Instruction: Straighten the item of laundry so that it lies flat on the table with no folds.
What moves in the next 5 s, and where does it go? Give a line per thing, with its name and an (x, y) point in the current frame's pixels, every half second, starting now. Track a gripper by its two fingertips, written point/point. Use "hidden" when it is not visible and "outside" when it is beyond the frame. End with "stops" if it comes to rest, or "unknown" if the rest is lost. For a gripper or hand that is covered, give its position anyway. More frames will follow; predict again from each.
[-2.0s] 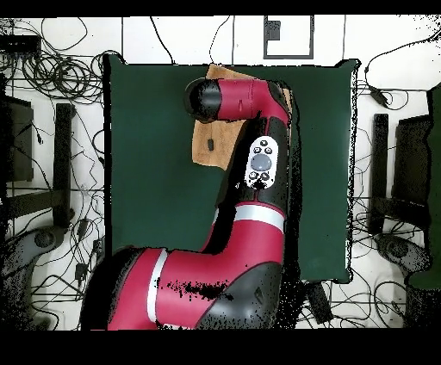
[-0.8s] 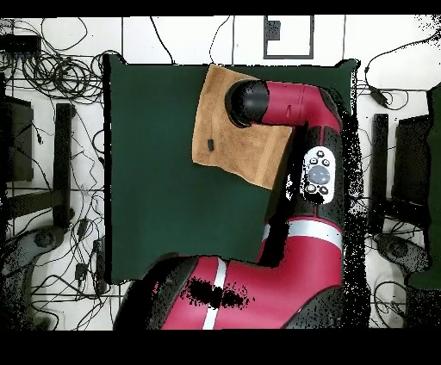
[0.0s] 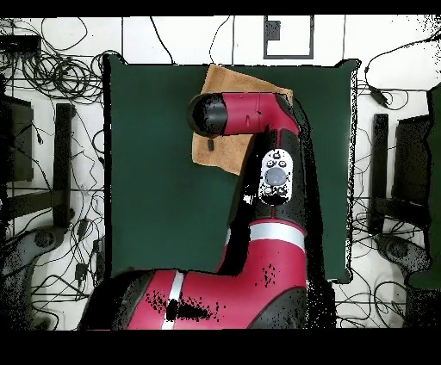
robot gripper: (205, 126)/(222, 126) (191, 131)/(207, 129) (189, 134)/(206, 133) (187, 137)/(204, 136) (176, 143)/(192, 140) (170, 147)/(187, 145) (187, 149)/(203, 147) (193, 152)/(205, 151) (188, 153)/(194, 152) (186, 155)/(190, 154) (187, 159)/(192, 158)

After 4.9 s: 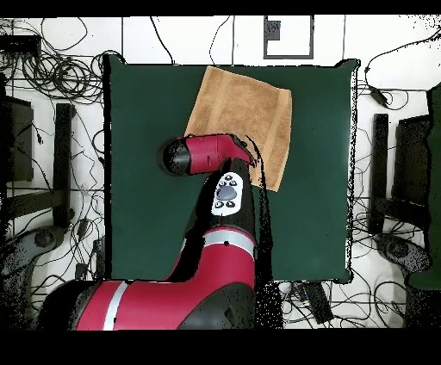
robot gripper: (187, 158)/(192, 157) (187, 162)/(192, 160) (185, 161)/(189, 159) (185, 160)/(189, 159) (184, 160)/(188, 159) (181, 157)/(185, 156) (176, 151)/(180, 150) (176, 145)/(180, 144) (180, 143)/(184, 141) (170, 149)/(179, 147) (152, 165)/(167, 160)

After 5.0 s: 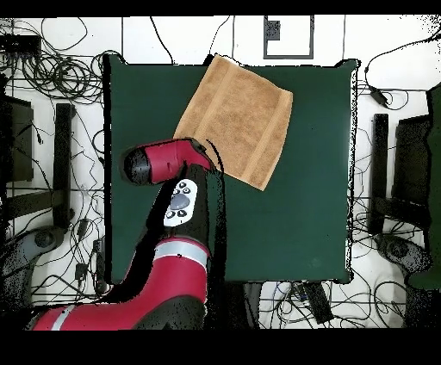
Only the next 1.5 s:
robot gripper: (152, 165)/(167, 160) (157, 173)/(172, 169) (196, 162)/(212, 162) (223, 149)/(239, 151)

